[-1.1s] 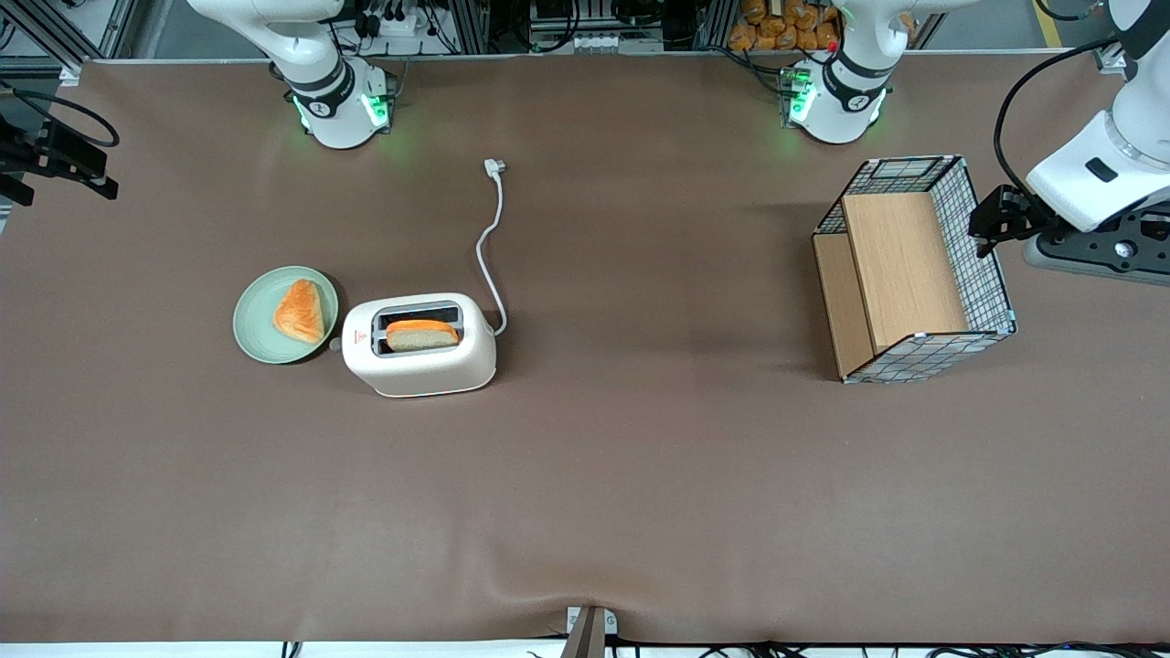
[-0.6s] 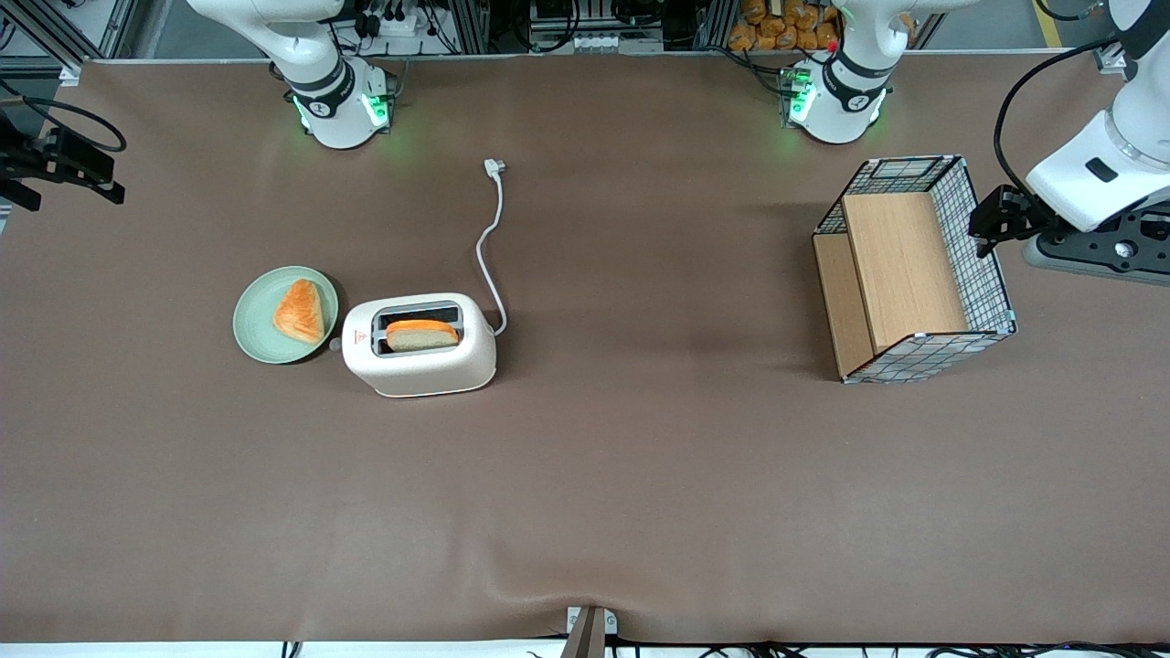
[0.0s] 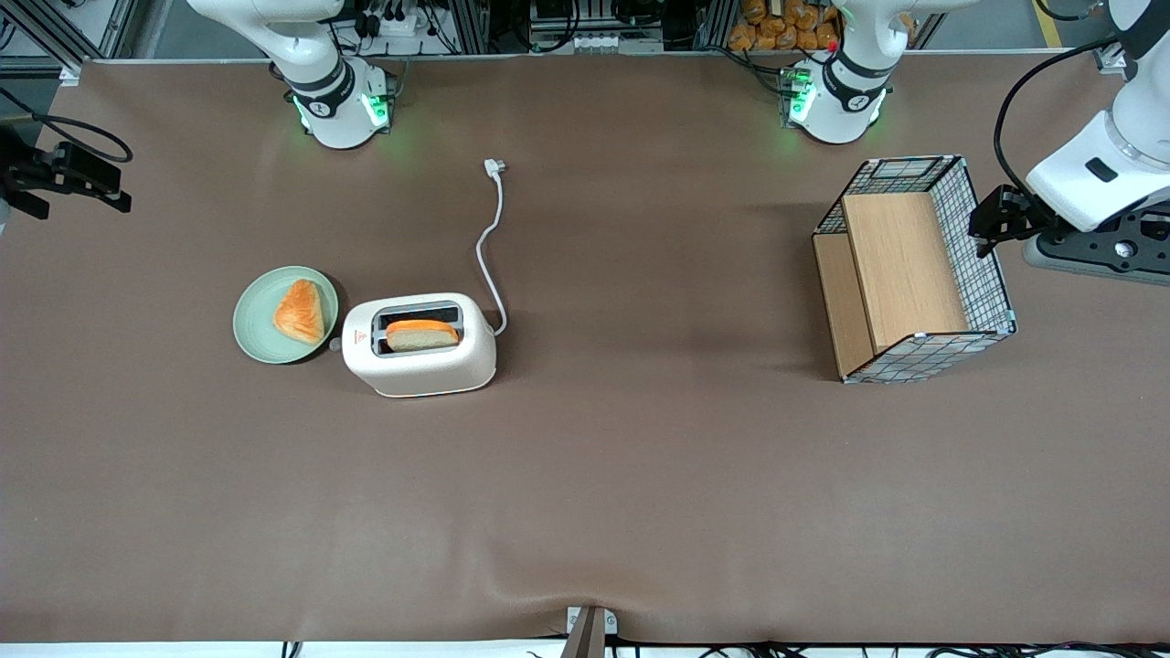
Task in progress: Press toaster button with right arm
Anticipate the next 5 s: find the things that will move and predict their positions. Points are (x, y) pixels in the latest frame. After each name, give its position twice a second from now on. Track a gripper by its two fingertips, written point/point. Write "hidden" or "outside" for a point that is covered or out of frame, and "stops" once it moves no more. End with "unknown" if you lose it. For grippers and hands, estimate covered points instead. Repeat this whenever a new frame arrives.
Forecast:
left gripper: (128, 210)/(132, 197) (137, 216)/(139, 203) (154, 227)/(156, 215) (186, 240)/(188, 227) (225, 269)/(226, 258) (251, 307)/(251, 296) (270, 324)/(270, 314) (289, 341)/(289, 331) (310, 345)/(310, 337) (321, 345)/(321, 337) (328, 344)/(328, 337)

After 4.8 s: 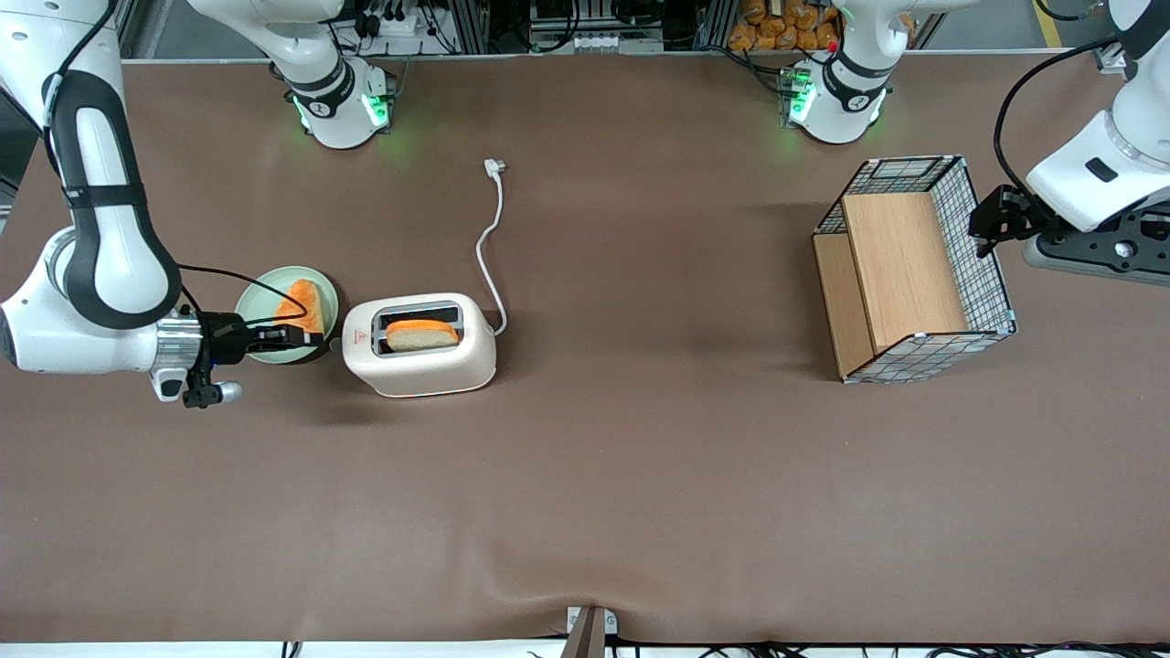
left gripper: (324, 344)/(324, 336) (332, 346)/(332, 338) (329, 347)/(329, 340) (334, 350)/(334, 343) (336, 353)/(336, 345) (338, 355)/(338, 347) (340, 356)/(340, 349) (332, 356)/(332, 349) (280, 347)/(280, 338) (223, 325)/(223, 314) (178, 281)/(178, 270)

